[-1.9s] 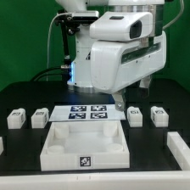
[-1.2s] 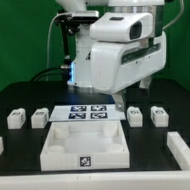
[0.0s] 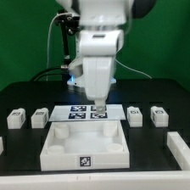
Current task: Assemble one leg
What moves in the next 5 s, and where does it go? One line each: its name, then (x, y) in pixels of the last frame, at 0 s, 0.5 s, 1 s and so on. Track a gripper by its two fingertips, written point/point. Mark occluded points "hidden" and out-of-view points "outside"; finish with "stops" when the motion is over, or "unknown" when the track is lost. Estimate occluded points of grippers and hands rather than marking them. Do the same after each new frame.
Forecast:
white square tabletop: (85, 145) (85, 145) (85, 145) (84, 146) (92, 148) (113, 153) (131, 156) (135, 157) stops
gripper: (100, 113)/(102, 102) (83, 135)/(84, 122) (84, 132)/(84, 126) (84, 130)/(84, 128) (84, 130)/(84, 129) (110, 137)/(109, 136) (127, 139)/(126, 138) (127, 140)/(127, 139) (127, 145)/(125, 135) (127, 147)/(125, 134) (126, 136)/(126, 124)

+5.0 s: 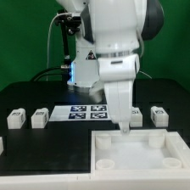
white table leg with tags: (159, 117) (159, 117) (159, 117) (159, 117) (159, 117) (159, 117) (159, 117) (159, 117) (159, 116) (158, 111) (157, 106)
gripper: (126, 136)/(126, 124) (138, 108)/(151, 101) (137, 108)/(160, 101) (154, 118)/(182, 113) (152, 115)/(179, 110) (153, 110)/(180, 106) (155, 111)/(183, 107) (148, 116)/(174, 113) (151, 116)/(172, 113) (156, 115)/(167, 114) (156, 114)/(167, 113)

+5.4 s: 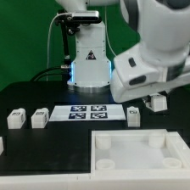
white table leg with tags: (156, 102) (159, 94) (162, 87) (166, 89) (169, 106) (172, 123) (175, 136) (174, 142) stops
gripper: (150, 100)/(162, 96) (144, 91)/(158, 88) (157, 79)/(173, 76) (154, 78)/(170, 76) (160, 99)/(177, 96) (161, 120)/(178, 117) (164, 130)/(180, 126) (163, 137)/(179, 133) (160, 137)/(181, 133) (153, 139)/(188, 131) (154, 130)/outside

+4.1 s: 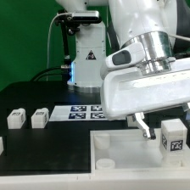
gripper: (155, 138)/(186, 132) (153, 139)/(188, 131) (156, 130)/outside (160, 134)/outside (151, 134)/(187, 118) (151, 136)/(188, 124) (153, 139)/outside (164, 134)/(184, 134) (163, 129)/(178, 133) (175, 128)/(185, 136) (165, 125)/outside

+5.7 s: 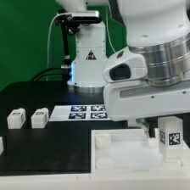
white table leg with tags: (171, 140) (171, 140) (173, 141) (174, 142) (173, 143) (173, 143) (173, 143) (172, 144) (171, 144) (173, 144) (174, 144)
gripper: (156, 136)/outside (162, 138)/(187, 134) (166, 137)/(184, 139) (172, 137)/(181, 145) (168, 134)/(188, 146) (162, 136)/outside (152, 146)/outside (163, 143)/(182, 142) (162, 141)/(175, 146) (163, 140)/(172, 147) (153, 139)/(187, 145)

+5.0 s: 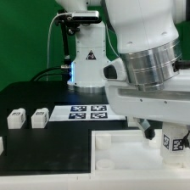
gripper: (153, 139)/(187, 145) (151, 142)/outside (160, 141)/(184, 139) (167, 139)/(182, 143) (174, 137)/(183, 145) (160, 135)/outside (155, 140)/outside (163, 141)/outside (168, 138)/(186, 141) (171, 139)/(180, 146) (164, 135)/outside

